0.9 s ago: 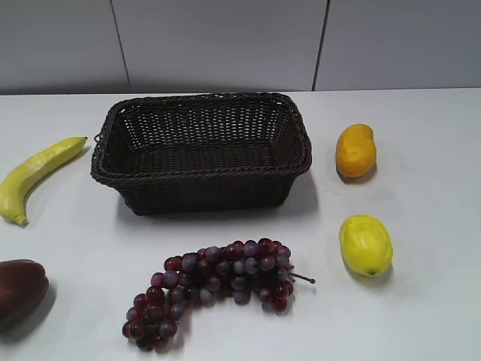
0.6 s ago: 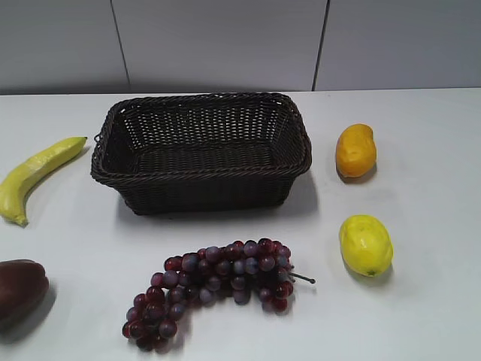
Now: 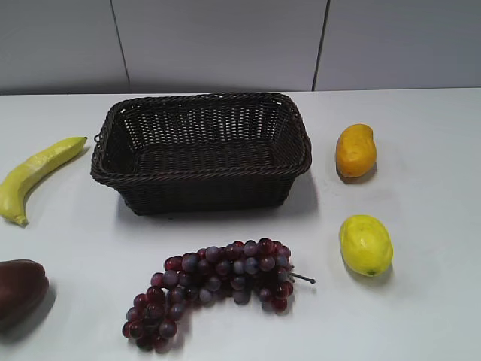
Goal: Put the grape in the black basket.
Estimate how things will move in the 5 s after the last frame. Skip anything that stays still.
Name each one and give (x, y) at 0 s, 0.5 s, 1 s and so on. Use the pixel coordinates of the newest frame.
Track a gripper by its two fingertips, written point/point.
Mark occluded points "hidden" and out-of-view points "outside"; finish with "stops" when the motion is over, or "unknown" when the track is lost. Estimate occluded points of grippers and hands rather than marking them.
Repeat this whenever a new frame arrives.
bunch of purple grapes: (210, 287) (210, 287) (210, 287) (210, 287) (210, 287) (216, 287) (204, 193) (191, 95) (203, 50) (197, 147) (183, 159)
robot's right gripper: outside outside (357, 195)/(395, 178) (257, 250)/(282, 205) (215, 277)/(235, 230) (230, 288)/(241, 252) (229, 262)/(236, 243) (162, 82)/(176, 64) (193, 26)/(209, 12) (204, 130)/(230, 106) (228, 111)/(258, 81)

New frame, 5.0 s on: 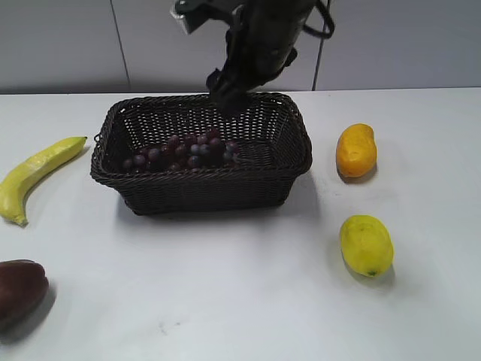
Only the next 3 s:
robot's right gripper: (228, 111)/(258, 81) (288, 49)/(330, 18) (353, 86)/(399, 52) (454, 175)/outside outside outside outside

